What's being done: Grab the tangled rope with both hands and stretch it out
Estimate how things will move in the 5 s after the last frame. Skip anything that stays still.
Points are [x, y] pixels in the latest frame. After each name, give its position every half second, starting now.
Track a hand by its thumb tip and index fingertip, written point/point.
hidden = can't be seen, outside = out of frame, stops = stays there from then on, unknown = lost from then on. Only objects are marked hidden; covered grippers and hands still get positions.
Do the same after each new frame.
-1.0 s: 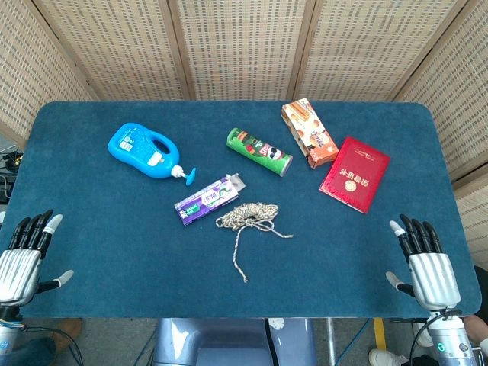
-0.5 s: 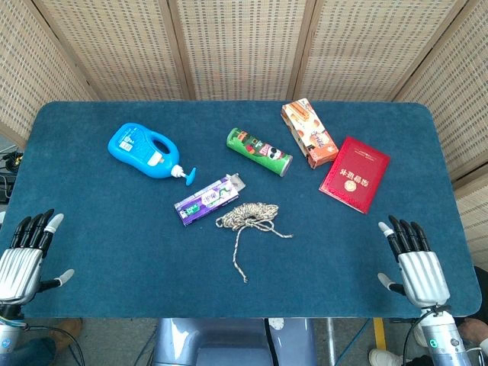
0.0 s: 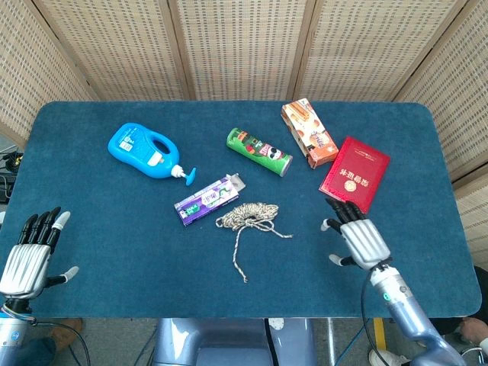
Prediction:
left hand: [77, 268]/[69, 213] [79, 268]/[72, 213] [80, 268]/[74, 213] [80, 268]/[74, 213] [80, 268]/[74, 213] [82, 269]/[77, 213] [119, 259]/[132, 220] [194, 268]/[213, 248] [219, 271]/[239, 257] [226, 272]/[246, 259] [232, 270]/[249, 258]
right hand: [331, 257]/[323, 228] [289, 242]/[284, 228] [288, 240]/[284, 228] [289, 240]/[286, 230] [287, 239]/[286, 232] [286, 237]/[284, 232] [284, 236]/[283, 231] [281, 236]/[280, 231] stops

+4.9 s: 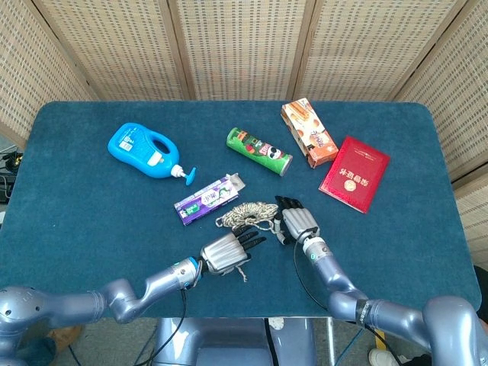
beige braided rope bundle: [249, 220] [249, 220] [249, 220] [249, 220] [249, 219] [248, 218] [245, 215] [241, 216] stops
left hand: [231, 271]/[249, 259] [236, 269]/[251, 258] [236, 268]/[249, 259] [239, 266]/[249, 259] [239, 264]/[248, 259] [233, 262]/[241, 256] [188, 243]/[195, 235] [149, 226]/[154, 219] [129, 223]/[135, 215] [131, 228]/[138, 214] [127, 241]/[145, 207]
right hand: [278, 235]/[277, 230] [278, 234]/[277, 230] [278, 234]/[277, 230] [278, 234]/[277, 230] [278, 234]/[277, 230] [280, 233]/[279, 228] [293, 226]/[292, 221] [311, 222]/[309, 217] [331, 218]/[329, 213] [340, 215]/[338, 203] [339, 222]/[338, 187]

